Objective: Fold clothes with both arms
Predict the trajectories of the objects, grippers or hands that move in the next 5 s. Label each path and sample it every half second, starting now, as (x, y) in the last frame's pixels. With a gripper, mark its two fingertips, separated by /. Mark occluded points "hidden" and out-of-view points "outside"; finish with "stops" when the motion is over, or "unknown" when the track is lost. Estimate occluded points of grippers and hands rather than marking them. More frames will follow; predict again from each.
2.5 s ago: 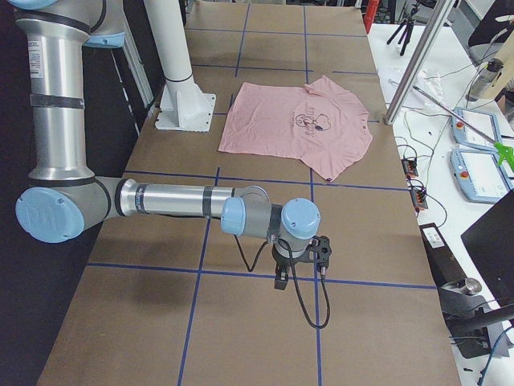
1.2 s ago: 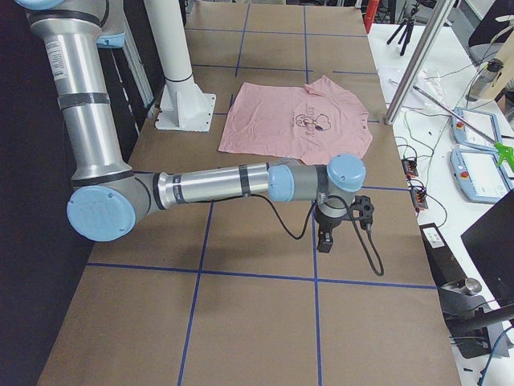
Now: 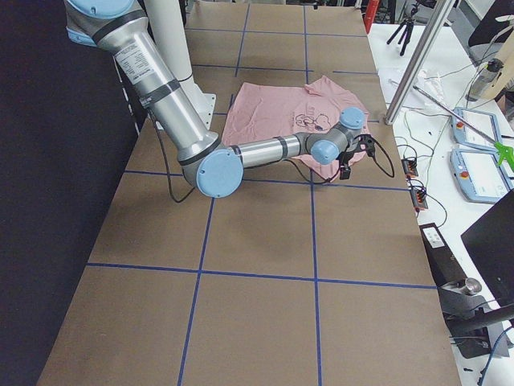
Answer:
robot's left gripper: (320, 4)/(315, 10) (321, 5)/(316, 10) (321, 5)/(316, 10) (321, 4)/(317, 10) (322, 5)/(317, 10) (322, 4)/(317, 10) (322, 4)/(317, 10) (322, 4)/(317, 10) (322, 5)/(318, 10) (327, 22)/(325, 29) (320, 55)/(322, 63)
robot's right gripper: (338, 160)/(342, 178) (332, 163)/(335, 180) (330, 169)/(332, 185) (329, 173)/(331, 186) (331, 178)/(331, 179) (332, 160)/(332, 161) (328, 135)/(328, 136) (337, 122)/(338, 122) (332, 119)/(335, 126) (326, 106)/(327, 121) (320, 114)/(319, 129)

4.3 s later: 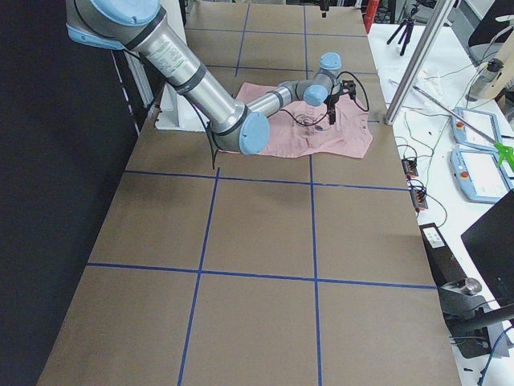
robot's left gripper: (326, 10)/(322, 16) (322, 43)/(323, 51) (321, 63)/(323, 72) (323, 73)/(324, 81) (323, 76)/(325, 82) (323, 80)/(323, 80) (323, 79)/(323, 79) (325, 100)/(325, 100) (324, 104)/(326, 107) (314, 90)/(318, 96) (293, 64)/(293, 71)
robot's right gripper: (329, 111)/(332, 125) (322, 107)/(321, 122) (321, 123)/(321, 139) (323, 127)/(323, 144) (323, 128)/(323, 144) (322, 129)/(323, 146) (321, 133)/(321, 150) (319, 137)/(319, 154) (318, 138)/(319, 155) (307, 139)/(306, 156) (273, 135)/(269, 152)

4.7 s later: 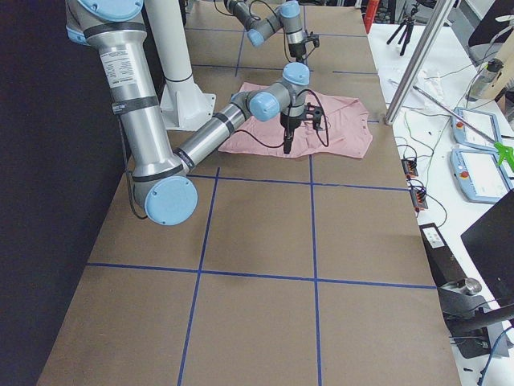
robot's left gripper: (305, 80)/(307, 86) (289, 59)/(288, 66) (287, 58)/(287, 64) (287, 58)/(286, 64) (287, 58)/(286, 65) (287, 58)/(286, 65) (287, 58)/(286, 65) (286, 59)/(285, 65) (280, 63)/(280, 70) (253, 77)/(256, 84) (247, 79)/(251, 88)
robot's right gripper: (293, 137)/(291, 154) (260, 138)/(255, 155) (238, 143)/(232, 159) (227, 142)/(222, 157) (225, 138)/(220, 151) (224, 141)/(219, 155) (223, 144)/(219, 155) (221, 148)/(221, 149) (223, 146)/(223, 146) (227, 142)/(227, 142) (227, 139)/(227, 140)

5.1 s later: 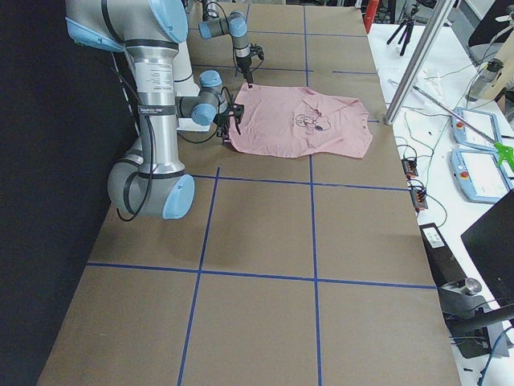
pink T-shirt: (296, 123) (296, 123) (296, 123) (295, 122) (292, 120) (289, 117) (278, 115) (268, 114) (279, 116) (290, 117) (296, 118)
robot's left gripper: (246, 79)/(250, 88) (243, 80)/(247, 89) (241, 80)/(245, 89) (242, 83)/(244, 89) (243, 86)/(243, 86) (239, 79)/(239, 79) (229, 76)/(229, 77) (217, 66)/(217, 67) (233, 65)/(233, 65) (267, 61)/(267, 62) (290, 66)/(290, 66)
robot's right gripper: (227, 139)/(227, 139) (227, 139)/(227, 140) (227, 139)/(227, 140) (227, 139)/(227, 140) (227, 139)/(227, 139) (225, 133)/(225, 133) (212, 129)/(211, 130) (202, 125)/(202, 125) (222, 116)/(222, 116) (267, 110)/(267, 110) (302, 121)/(302, 122)

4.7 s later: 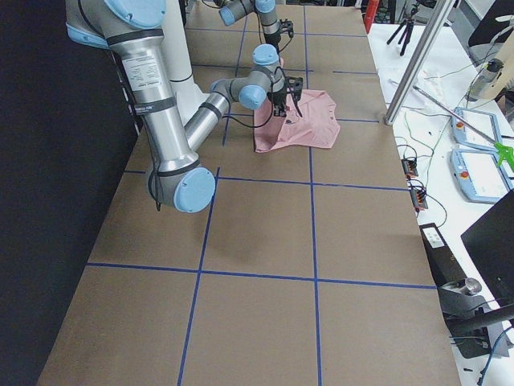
robot's left gripper: (278, 62)/(278, 63) (297, 69)/(297, 69) (311, 75)/(311, 75) (314, 78)/(314, 79) (315, 79)/(315, 79) (315, 78)/(315, 80) (313, 72)/(316, 81) (307, 64)/(310, 72) (299, 60)/(303, 67) stops
robot's right gripper: (284, 116)/(284, 116) (310, 122)/(310, 122) (329, 130)/(329, 130) (341, 134)/(341, 134) (337, 134)/(337, 134) (325, 134)/(325, 138) (317, 132)/(316, 147) (306, 128)/(304, 144) (287, 138)/(283, 153) (282, 137)/(278, 152) (279, 141)/(275, 155)

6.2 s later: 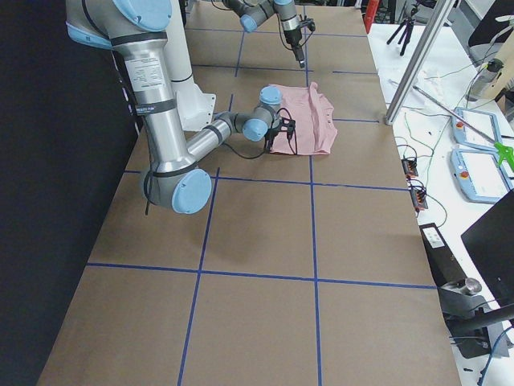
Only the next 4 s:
pink T-shirt: (300, 121) (287, 130) (273, 136) (266, 139) stops
robot's left gripper: (298, 61)/(302, 68) (298, 61)/(302, 68) (290, 67)/(294, 73) (268, 81)/(274, 87) (250, 87)/(258, 96) (250, 90)/(258, 99) (252, 93)/(259, 101) (254, 93)/(261, 101) (256, 95)/(262, 102)
robot's right gripper: (270, 149)/(270, 150) (247, 156)/(246, 156) (218, 154)/(218, 155) (225, 134)/(221, 146) (250, 117)/(244, 134) (256, 114)/(250, 131) stops

